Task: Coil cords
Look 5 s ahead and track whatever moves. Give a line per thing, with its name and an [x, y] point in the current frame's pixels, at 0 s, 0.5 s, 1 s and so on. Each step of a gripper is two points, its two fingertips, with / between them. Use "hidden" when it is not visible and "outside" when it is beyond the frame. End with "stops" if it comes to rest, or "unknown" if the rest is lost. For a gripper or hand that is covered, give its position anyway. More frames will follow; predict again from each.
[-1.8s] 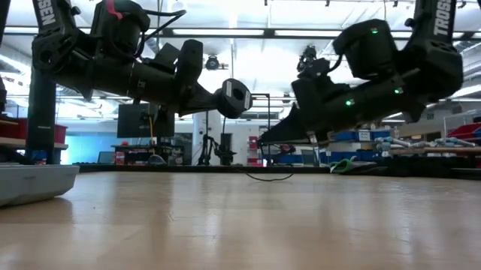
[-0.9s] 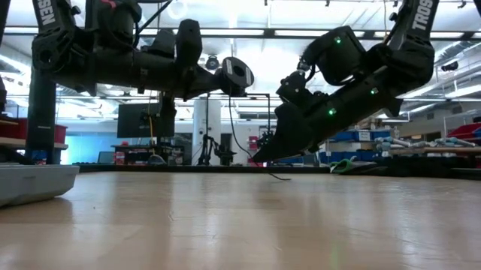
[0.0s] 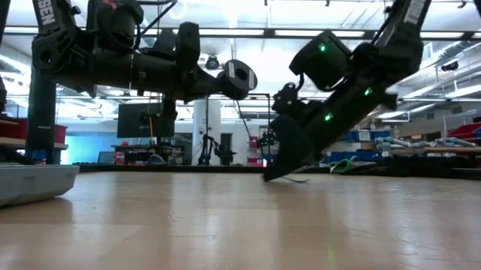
black cord spool: [239, 79] [238, 96] [234, 103] [236, 105] [238, 108] [239, 110] [240, 132] [245, 140] stops
thin black cord: [259, 152] [281, 116] [263, 84] [264, 103] [264, 121] [265, 140] [277, 155] [283, 167] [304, 165] [292, 154] [280, 156]
robot's left gripper: [227, 86]/[227, 86] [226, 101]/[226, 101] [223, 109]/[223, 109] [230, 108]/[230, 108] [234, 98]/[234, 98] [227, 113]/[227, 113] [228, 137]/[228, 137] [232, 147]/[232, 147] stops
robot's right gripper: [265, 179]/[265, 179] [281, 117]/[281, 117] [257, 83]/[257, 83] [219, 101]/[219, 101] [243, 142]/[244, 142] [256, 147]/[257, 147] [271, 169]/[271, 169] [287, 184]/[288, 185] [324, 182]/[325, 182] [299, 131]/[300, 132] [267, 168]/[271, 171]

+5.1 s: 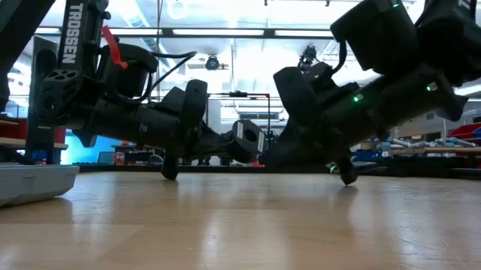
black cord spool: [246, 141] [244, 140] [241, 136] [242, 128] [243, 128] [243, 128] [243, 128] [243, 128] [243, 128] [247, 135] [261, 155]
thin black cord: [278, 157] [267, 155] [262, 149] [262, 143] [263, 142] [271, 138] [278, 133] [280, 134] [280, 134] [283, 138] [294, 150]
robot's left gripper: [232, 148]/[232, 148] [231, 145]/[231, 145] [229, 142]/[229, 142] [234, 132]/[234, 132] [233, 134]/[233, 134] [230, 139]/[230, 139] [232, 143]/[232, 143] [232, 144]/[232, 144] [232, 143]/[232, 143] [231, 147]/[233, 143] [227, 169]/[229, 162]
robot's right gripper: [262, 164]/[268, 168] [242, 142]/[253, 153] [221, 131]/[233, 142] [221, 136]/[226, 142] [237, 156]/[237, 156] [278, 138]/[278, 138] [278, 129]/[278, 129] [280, 131]/[280, 131] [280, 131]/[280, 131] [282, 133]/[282, 133] [299, 147]/[299, 147]

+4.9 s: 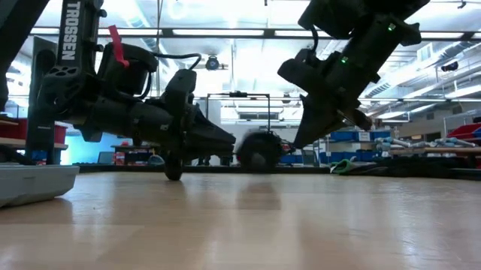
black cord spool: [259, 152] [269, 165] [270, 172] stops
thin black cord: [292, 149] [303, 156] [309, 171] stops
robot's left gripper: [227, 167]/[230, 161] [220, 159]/[221, 152] [220, 151]/[222, 145] [225, 139]/[226, 131] [227, 117]/[228, 111] [226, 111]/[228, 111] [220, 112]/[221, 111] [189, 128]/[189, 126] [193, 123]/[193, 122] [226, 121]/[226, 118] [278, 122]/[280, 121]
robot's right gripper: [297, 146]/[297, 146] [303, 150]/[303, 150] [303, 149]/[307, 150] [334, 115]/[339, 119] [375, 123]/[379, 123] [369, 132]/[373, 131] [337, 146]/[337, 146] [352, 169]/[352, 169] [349, 166]/[349, 166] [333, 163]/[333, 163] [333, 163]/[333, 163]

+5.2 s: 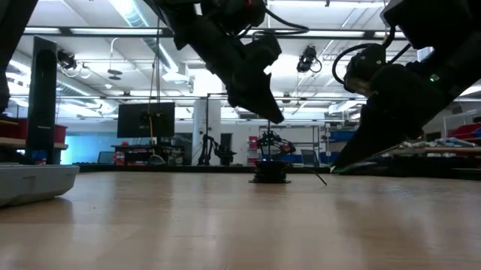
robot's left gripper: [279, 121]/[282, 120] [258, 130]/[265, 135] [258, 131]/[270, 132] [257, 144]/[268, 144] [259, 162]/[269, 165] [260, 162]/[270, 165] [269, 156]/[281, 158] [267, 158]/[281, 159] [259, 162]/[271, 164] stops
robot's right gripper: [335, 165]/[336, 165] [336, 165]/[336, 165] [335, 165]/[335, 165] [335, 164]/[335, 165] [334, 163]/[334, 164] [315, 151]/[315, 152] [313, 150]/[314, 150] [316, 150]/[316, 151] [321, 150]/[322, 151] [312, 151]/[312, 152] [307, 157]/[308, 157]

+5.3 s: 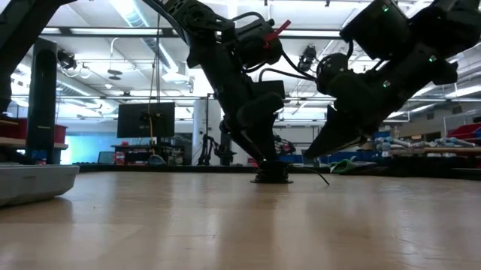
black cord spool: [271, 172] [270, 172] [265, 172] [264, 172] [263, 172] [256, 171] [249, 171] [247, 171] [246, 170] [247, 166] [246, 163]
thin black cord: [311, 170] [307, 178] [303, 176] [302, 175] [308, 174] [344, 159] [343, 171] [351, 175] [363, 176] [370, 166] [352, 172]
robot's left gripper: [261, 161]/[273, 163] [261, 161]/[274, 163] [256, 162]/[267, 166] [254, 162]/[265, 166] [253, 162]/[265, 166] [243, 164]/[253, 169] [239, 162]/[249, 167] [241, 160]/[251, 164] [241, 160]/[252, 164] [232, 159]/[242, 166] [233, 158]/[242, 165]
robot's right gripper: [306, 157]/[306, 157] [292, 181]/[294, 182] [303, 172]/[303, 173] [296, 164]/[297, 164] [302, 178]/[302, 178] [393, 151]/[393, 151] [414, 97]/[414, 97] [294, 154]/[298, 151] [279, 181]/[279, 181] [450, 153]/[450, 153] [400, 103]/[400, 104]

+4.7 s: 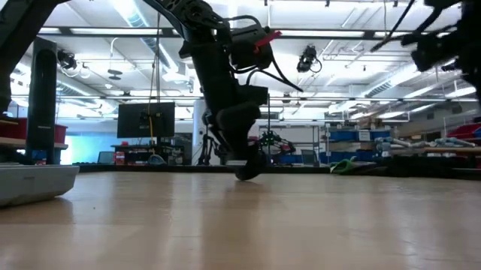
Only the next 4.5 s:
black cord spool: [247, 163] [244, 166] [242, 171] [243, 171] [241, 171] [230, 171] [225, 171] [225, 171] [225, 171] [254, 170]
thin black cord: [371, 159] [355, 177] [361, 185] [362, 185] [365, 183] [373, 179] [380, 178] [380, 178] [380, 177] [383, 163]
robot's left gripper: [234, 158]/[243, 165] [235, 157]/[244, 163] [229, 152]/[238, 157] [230, 156]/[240, 161] [230, 156]/[241, 161] [217, 158]/[225, 166] [217, 157]/[225, 164] [217, 152]/[226, 159] [214, 151]/[222, 158] [212, 153]/[219, 159]
robot's right gripper: outside [347, 99]/[349, 100] [263, 178]/[270, 179] [249, 160]/[255, 163] [273, 200]/[275, 197] [391, 153]/[391, 153] [382, 98]/[382, 98] [262, 138]/[263, 133] [260, 179]/[260, 176] [340, 155]/[340, 155]

